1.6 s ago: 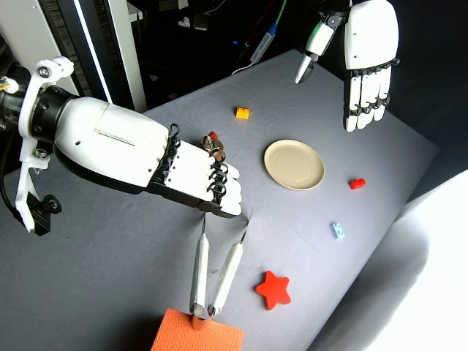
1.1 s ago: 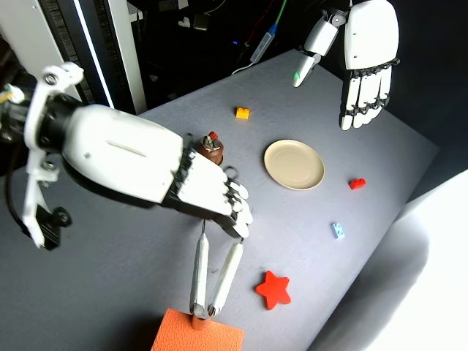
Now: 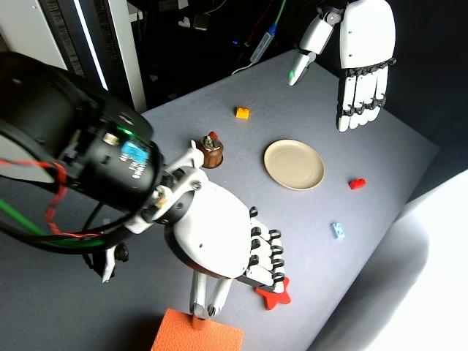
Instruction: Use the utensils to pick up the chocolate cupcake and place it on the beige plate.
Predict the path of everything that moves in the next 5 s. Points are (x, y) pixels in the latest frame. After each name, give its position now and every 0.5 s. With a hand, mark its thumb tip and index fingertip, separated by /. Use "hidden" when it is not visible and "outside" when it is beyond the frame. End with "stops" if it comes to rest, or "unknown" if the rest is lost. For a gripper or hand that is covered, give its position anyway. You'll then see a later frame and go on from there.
metal tongs with white handles: (214, 271) (214, 271) (214, 271) (214, 271) (214, 271) (214, 270) (211, 269) (208, 267) (206, 260) (202, 241) (199, 223)
orange textured block: (197, 336) (197, 336) (197, 336) (197, 336) (197, 336) (196, 336) (195, 335) (194, 335) (191, 335) (189, 335) (187, 334)
left robot hand: (213, 237)/(277, 241) (209, 243)/(269, 252) (204, 250)/(261, 263) (201, 254)/(258, 269) (200, 255)/(256, 269) (199, 255)/(250, 267) (198, 254)/(240, 261) (196, 253)/(234, 256) (195, 245)/(233, 249) (192, 226)/(229, 232) (189, 208)/(225, 216)

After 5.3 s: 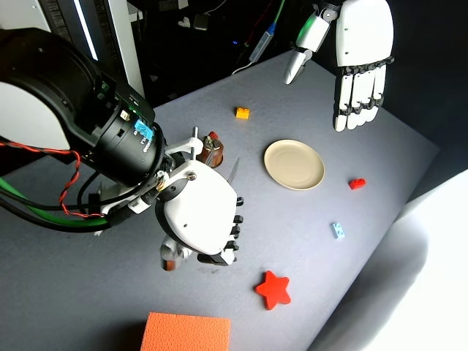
metal tongs with white handles: (197, 212) (195, 194) (195, 179) (199, 171) (201, 170) (201, 174) (199, 179) (196, 179) (198, 178) (200, 177) (205, 174)
left robot hand: (187, 197)/(223, 205) (184, 178)/(220, 187) (184, 163)/(220, 172) (188, 156)/(222, 163) (190, 155)/(222, 161) (190, 160)/(221, 166) (188, 164)/(220, 170) (184, 165)/(217, 172) (187, 166)/(217, 171) (189, 166)/(217, 170) (195, 164)/(222, 169)

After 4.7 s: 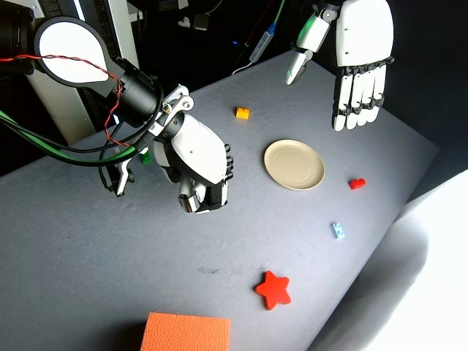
metal tongs with white handles: (201, 176) (208, 173) (217, 171) (240, 174) (263, 177) (277, 182) (275, 184) (276, 184) (276, 184) (275, 186) (275, 187)
left robot hand: (190, 167)/(217, 170) (199, 162)/(225, 168) (210, 159)/(236, 168) (234, 162)/(259, 171) (258, 166)/(282, 175) (273, 171)/(296, 181) (271, 173)/(294, 183) (271, 173)/(295, 182) (271, 173)/(297, 183) (268, 174)/(296, 185) (267, 175)/(296, 186)

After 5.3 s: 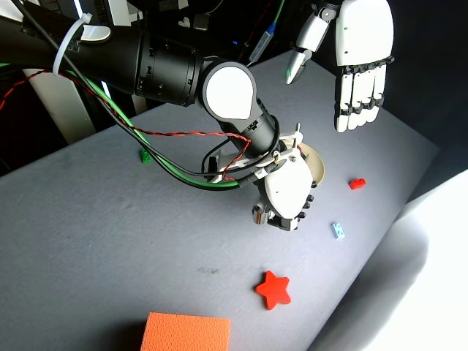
metal tongs with white handles: (275, 187) (275, 187) (274, 180) (273, 181) (272, 183) (271, 184) (270, 184) (271, 180) (272, 176) (262, 177) (236, 183)
left robot hand: (267, 175)/(297, 186) (267, 175)/(297, 186) (265, 167)/(297, 179) (264, 169)/(296, 181) (263, 170)/(295, 182) (262, 172)/(294, 184) (261, 172)/(294, 184) (262, 168)/(295, 179) (263, 163)/(297, 175) (253, 163)/(287, 174) (227, 168)/(260, 180)

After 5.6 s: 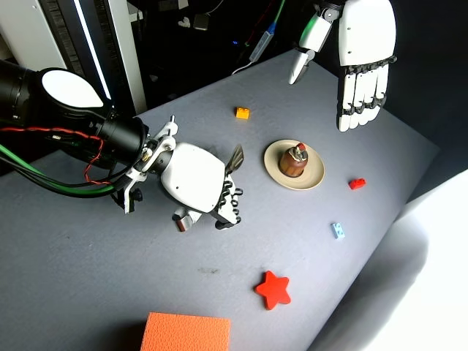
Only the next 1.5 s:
left robot hand: (195, 173)/(227, 186) (189, 178)/(220, 193) (205, 161)/(246, 200) (193, 161)/(243, 208)

